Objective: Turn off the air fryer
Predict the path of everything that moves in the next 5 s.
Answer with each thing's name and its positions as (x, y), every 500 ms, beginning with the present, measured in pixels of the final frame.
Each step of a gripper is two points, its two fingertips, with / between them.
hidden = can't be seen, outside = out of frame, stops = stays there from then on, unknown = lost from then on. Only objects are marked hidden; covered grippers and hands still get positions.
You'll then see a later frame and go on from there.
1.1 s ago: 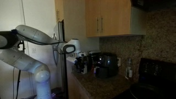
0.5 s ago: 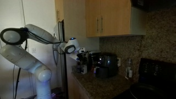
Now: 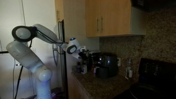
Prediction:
gripper: (87, 61)/(83, 59) (92, 61)/(88, 60) (93, 62)/(90, 60) (95, 59)/(91, 58) (96, 61)/(92, 59) (98, 61)/(95, 58) (97, 63)/(93, 61) (97, 64)/(93, 61) (98, 63)/(94, 61) (98, 59)/(95, 57) (98, 65)/(95, 63)

